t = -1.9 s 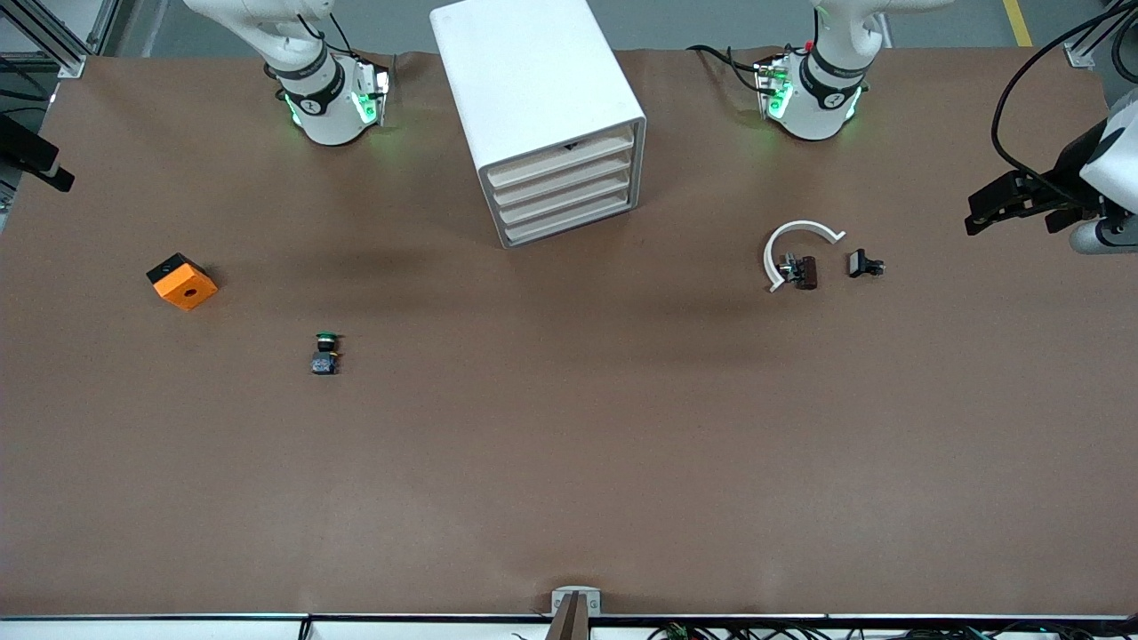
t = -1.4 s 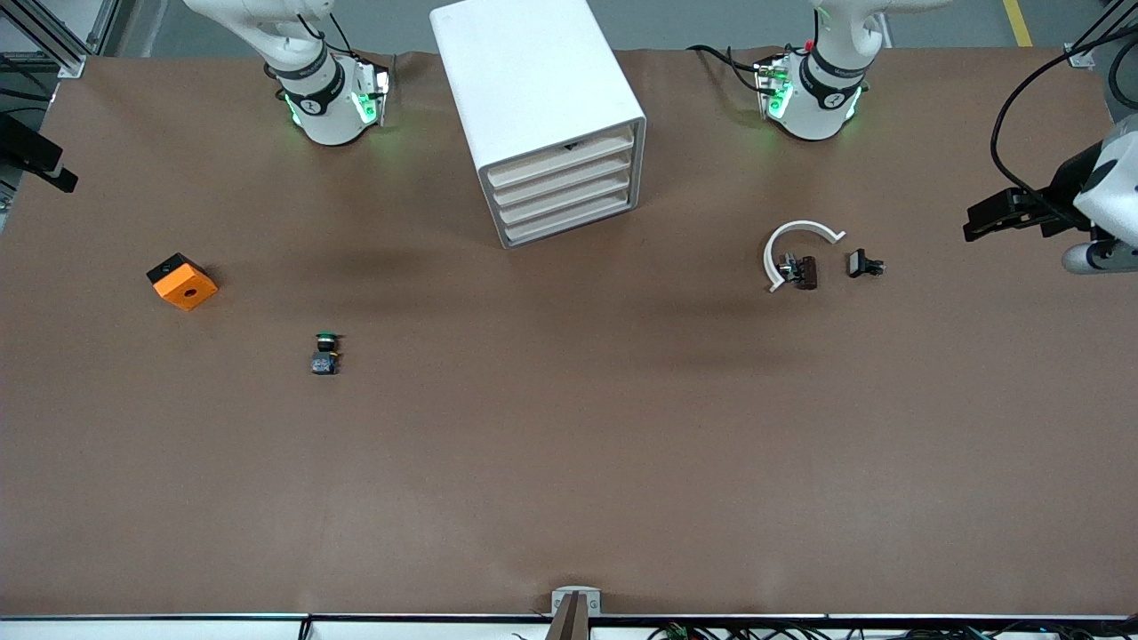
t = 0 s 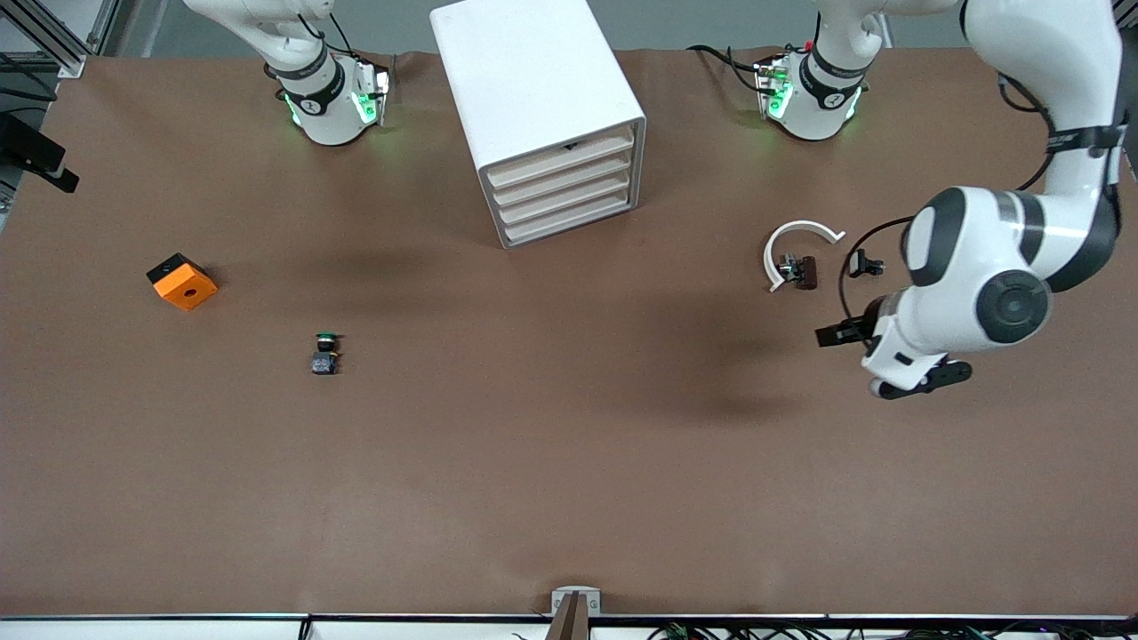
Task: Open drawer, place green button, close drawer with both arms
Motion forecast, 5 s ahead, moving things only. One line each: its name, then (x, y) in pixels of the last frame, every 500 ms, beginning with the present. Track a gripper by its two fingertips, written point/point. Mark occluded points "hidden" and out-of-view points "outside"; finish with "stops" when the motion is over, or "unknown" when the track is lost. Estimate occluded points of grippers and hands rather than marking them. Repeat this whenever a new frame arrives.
robot's left gripper: (823, 335)/(876, 321) (734, 340)/(772, 306) (694, 320)/(715, 276) (665, 278)/(674, 239) (639, 250)/(641, 220) (629, 233)/(630, 214) (614, 214)/(615, 195) (600, 192)/(601, 173) (595, 175)/(595, 168) (597, 177)/(597, 174) (605, 196)/(605, 193)

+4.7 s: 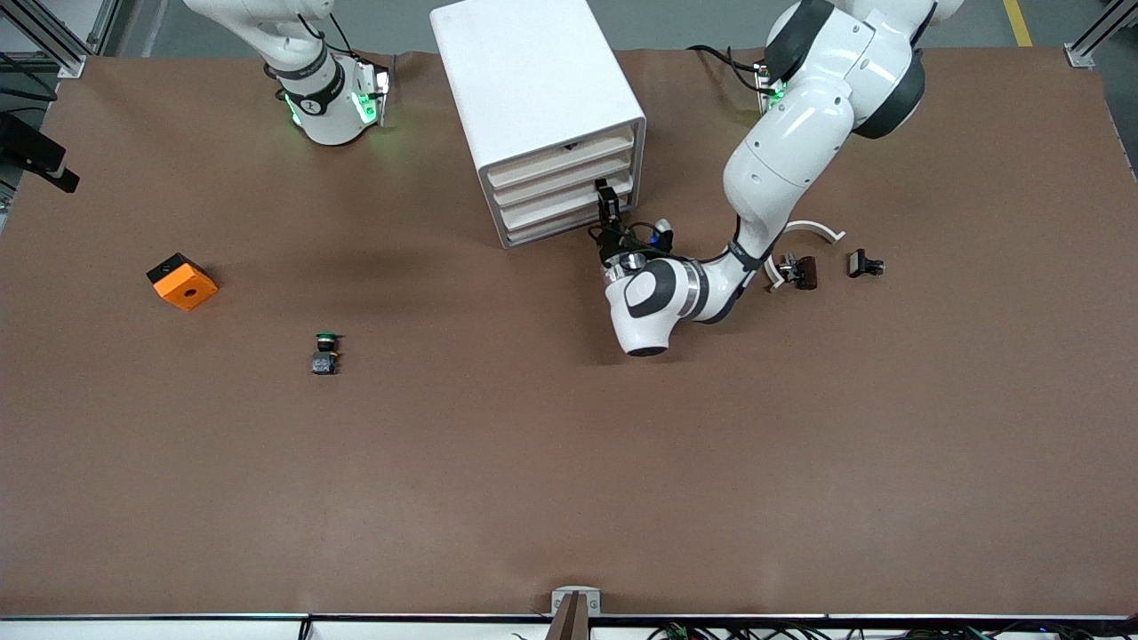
white drawer: (549, 160) (560, 183) (572, 211) (580, 230) (583, 238) stops
robot's left gripper: (599, 181)/(599, 178) (610, 206)/(610, 203) (625, 235)/(625, 231) (636, 255)/(636, 250) (638, 266)/(640, 245) (640, 280)/(646, 249) (644, 293)/(663, 254) (655, 329)/(684, 291) (661, 349)/(699, 317) (674, 388)/(714, 361) (683, 402)/(724, 375)
robot's right gripper: outside/(73, 186) (6, 188)/(81, 192) (71, 255)/(138, 257) (115, 276)/(178, 282) (213, 327)/(266, 331) (265, 347)/(311, 352) (300, 354)/(345, 359) (303, 357)/(347, 362) (301, 358)/(345, 363) (302, 358)/(343, 363) (314, 364)/(333, 366)

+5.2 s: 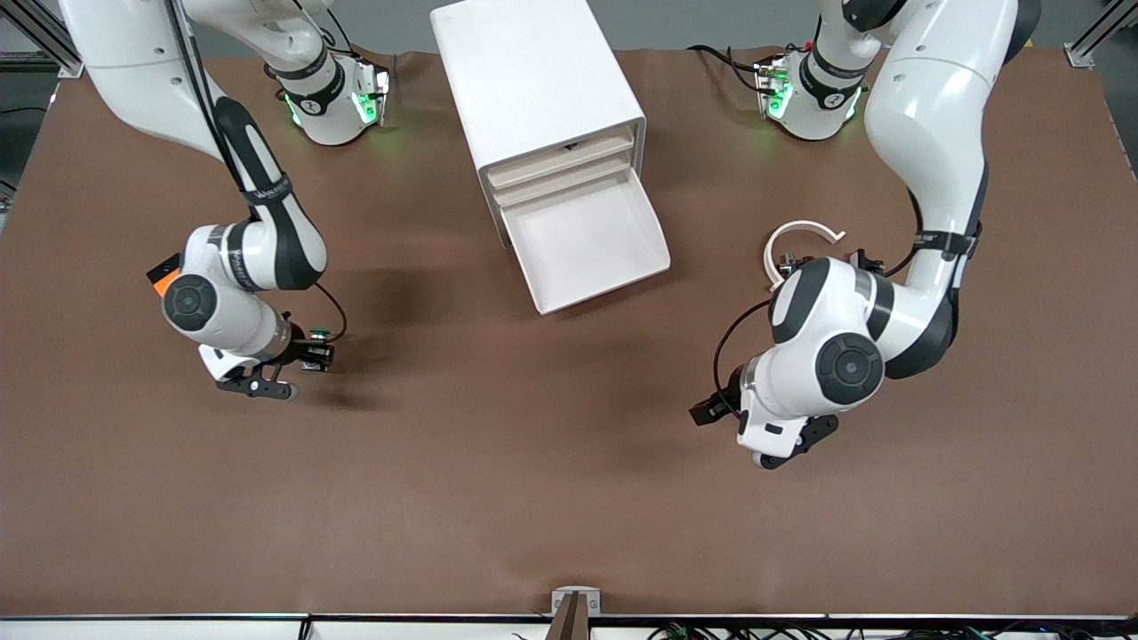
green push button: (316, 350) (394, 321) (459, 289) (521, 258) (584, 226) (601, 226) (610, 232) stops
robot's left gripper: (699, 409)/(743, 383) (717, 406)/(768, 388) (716, 402)/(767, 386) (715, 401)/(767, 385) (717, 401)/(768, 385) (717, 401)/(768, 385) (712, 399)/(763, 383) (693, 395)/(743, 381) (669, 386)/(718, 372) (645, 374)/(693, 359) (609, 344)/(656, 329)
robot's right gripper: (305, 358)/(324, 361) (374, 326)/(392, 337) (494, 279)/(510, 293) (551, 228)/(566, 242) (573, 225)/(588, 239) (593, 242)/(608, 254) (596, 237)/(611, 250) (595, 236)/(621, 256) (573, 249)/(615, 276) (469, 275)/(525, 295) (286, 304)/(352, 307)

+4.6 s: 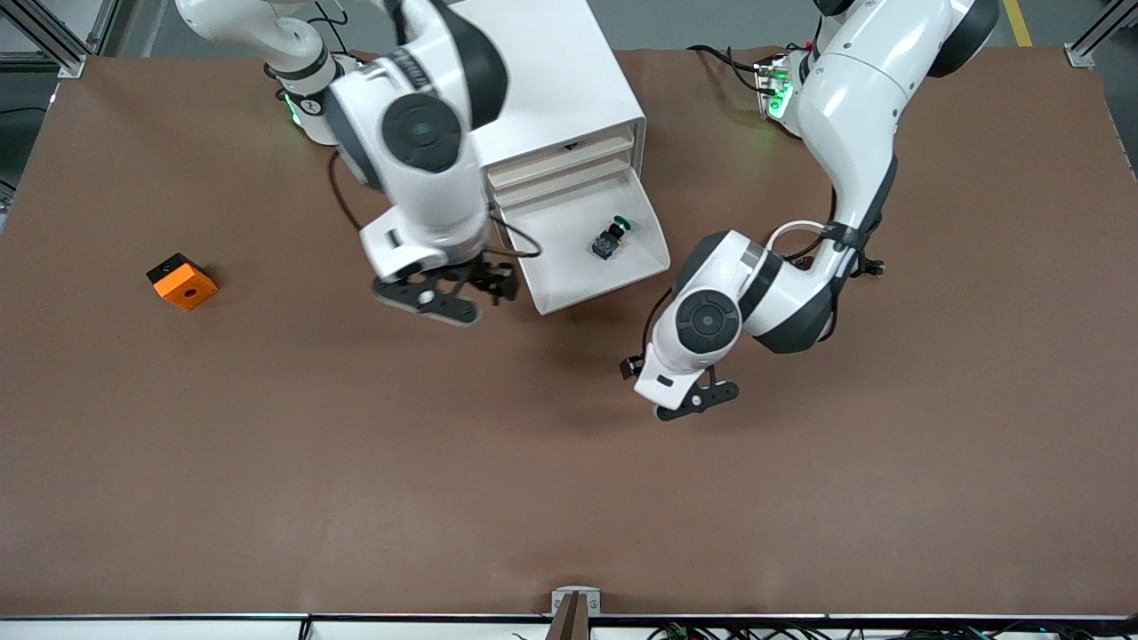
green push button: (610, 236) (610, 236) hidden (592, 196) hidden hidden hidden hidden hidden hidden hidden
white drawer: (583, 238) (583, 238) (581, 235) (568, 201) (554, 170) (549, 161) stops
robot's left gripper: (638, 370)/(685, 354) (602, 338)/(648, 323) (573, 308)/(616, 293) (556, 272)/(598, 256) (546, 242)/(587, 225) (538, 223)/(578, 206) (542, 230)/(582, 212) (574, 289)/(616, 269) (635, 345)/(680, 320) (685, 366)/(734, 342) (741, 335)/(800, 324)
robot's right gripper: (439, 281)/(497, 299) (239, 306)/(306, 305) (84, 276)/(153, 270) (74, 260)/(143, 256) (77, 260)/(147, 257) (55, 258)/(126, 258) outside/(54, 225) outside/(55, 189) (8, 177)/(86, 178) (16, 188)/(92, 189) (33, 195)/(107, 197)

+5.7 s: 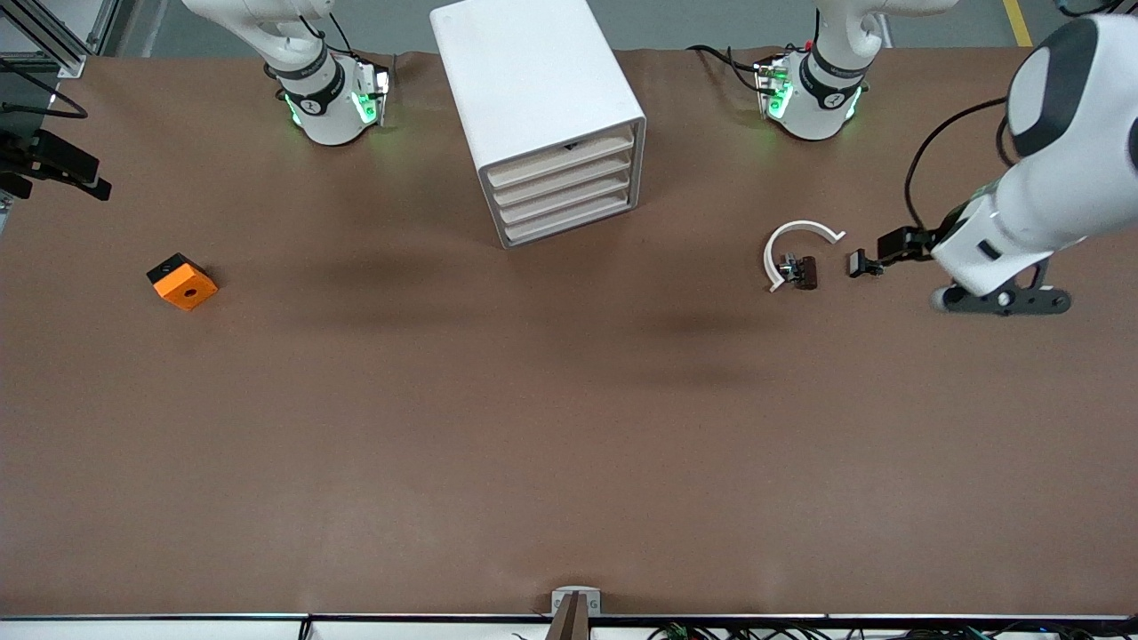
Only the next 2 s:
robot's left gripper: (887, 259)/(955, 261) (930, 218)/(997, 215) (957, 216)/(1032, 213) (976, 224)/(1055, 221) (975, 216)/(1054, 213)

